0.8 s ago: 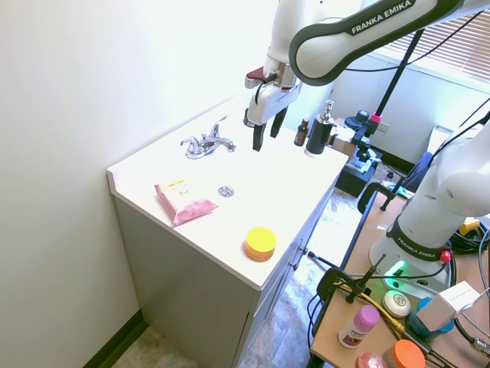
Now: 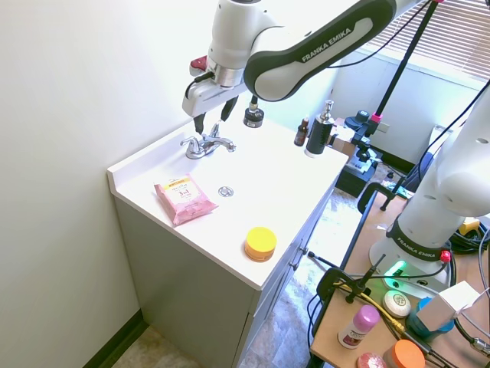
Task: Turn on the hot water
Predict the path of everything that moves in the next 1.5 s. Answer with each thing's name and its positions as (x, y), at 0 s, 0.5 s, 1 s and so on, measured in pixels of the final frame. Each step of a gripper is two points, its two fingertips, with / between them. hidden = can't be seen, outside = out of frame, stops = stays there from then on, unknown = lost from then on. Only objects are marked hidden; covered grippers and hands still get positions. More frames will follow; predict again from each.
robot gripper: (200, 133)/(223, 120) (196, 139)/(219, 125) (193, 145)/(215, 129) (199, 147)/(221, 132)

